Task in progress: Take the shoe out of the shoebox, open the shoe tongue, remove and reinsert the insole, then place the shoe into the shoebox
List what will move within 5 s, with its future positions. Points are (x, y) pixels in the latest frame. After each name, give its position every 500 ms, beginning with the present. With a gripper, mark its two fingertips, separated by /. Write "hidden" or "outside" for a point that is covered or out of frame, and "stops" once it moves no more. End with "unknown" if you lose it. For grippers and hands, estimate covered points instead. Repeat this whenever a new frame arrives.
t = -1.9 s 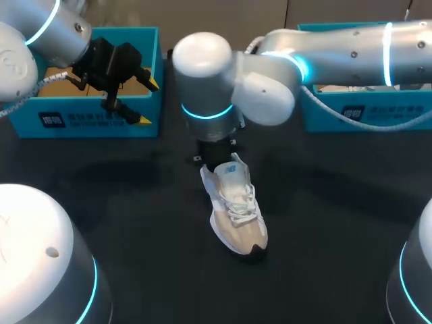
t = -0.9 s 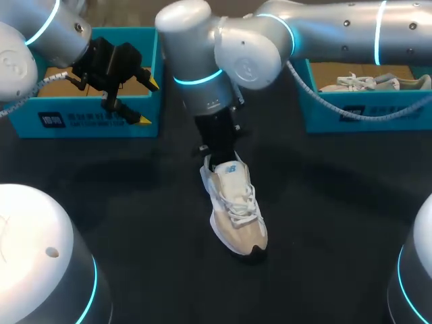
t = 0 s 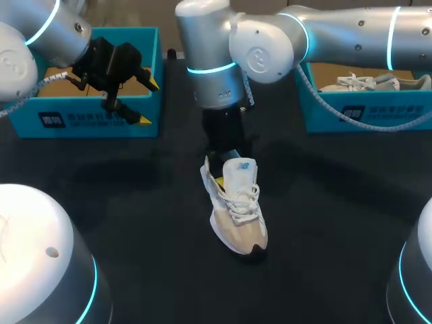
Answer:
robot's right gripper: (226, 187)/(245, 180) (215, 184)/(248, 172) (216, 175)/(251, 162) (217, 172)/(254, 159) (229, 176)/(242, 171) (232, 181)/(236, 180) (228, 178)/(236, 175) (227, 168)/(236, 165) (218, 164)/(239, 147) (220, 167)/(239, 140) (220, 156)/(222, 127)

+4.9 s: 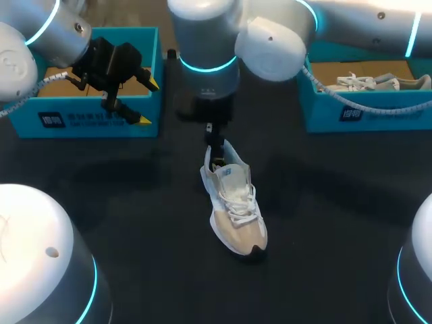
beige and white sneaker: (234, 199) (234, 199) (233, 198) (228, 193) (234, 174) (246, 140) (255, 121) (255, 117) (287, 99) (335, 72) (361, 56)
robot's right gripper: (220, 158)/(225, 129) (221, 158)/(218, 129) (222, 162)/(218, 142) (220, 154)/(220, 149) (227, 131)/(226, 126) (236, 90)/(236, 85) (243, 64)/(243, 58) (245, 64)/(244, 59) (271, 50)/(271, 45) (322, 33)/(321, 28) (351, 19)/(350, 15)

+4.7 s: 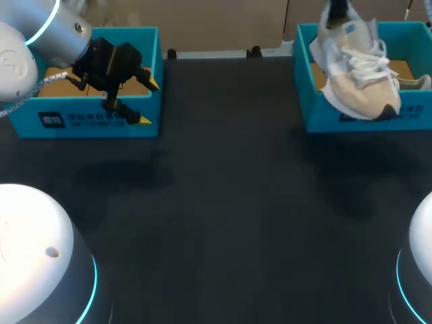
beige and white sneaker: (354, 61) (367, 52) (372, 49) (378, 46) (399, 39) (418, 33) (416, 32) (403, 32) (395, 29) (389, 25) (386, 23)
robot's right gripper: (335, 24)/(334, 20) (354, 18)/(352, 14) (353, 17)/(352, 13) (357, 16)/(356, 12) (379, 10)/(378, 6) (405, 8)/(404, 4) (415, 4)/outside (422, 6)/(424, 3) (431, 9)/outside outside outside

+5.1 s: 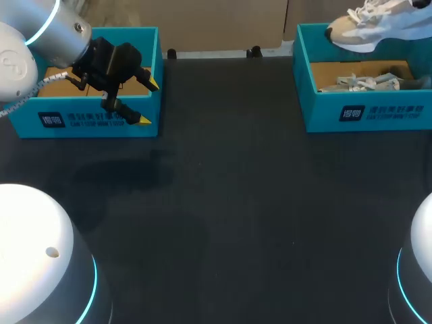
beige and white sneaker: (386, 22) (377, 18) (376, 25) (375, 29) (373, 34) (370, 39) (371, 42) (371, 45) (371, 47) (369, 53) (368, 59)
robot's right gripper: outside outside (431, 18)/outside outside (427, 29)/outside (421, 36)/(426, 35) (421, 39)/(427, 38) (424, 42)/(429, 41) (420, 47)/(425, 46) (418, 51)/(423, 50) (416, 58)/(421, 58)

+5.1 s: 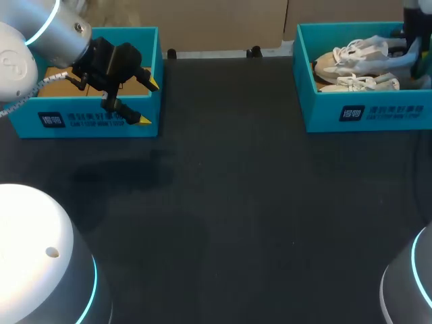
robot's left gripper: (155, 92)/(148, 122) (155, 92)/(148, 122) (155, 92)/(148, 122) (155, 92)/(148, 122) (155, 92)/(148, 122) (155, 92)/(148, 122) (156, 83)/(155, 113) (152, 73)/(166, 95) (145, 71)/(172, 83) (129, 77)/(164, 78) (125, 88)/(161, 82)
robot's right gripper: (416, 59)/(421, 59) (412, 64)/(417, 63) (407, 66)/(422, 65) (403, 58)/(424, 56) (395, 46)/(425, 42) (391, 43)/(424, 38) (389, 47)/(423, 39) (392, 51)/(425, 42) (401, 52)/outside (406, 57)/outside (409, 71)/outside

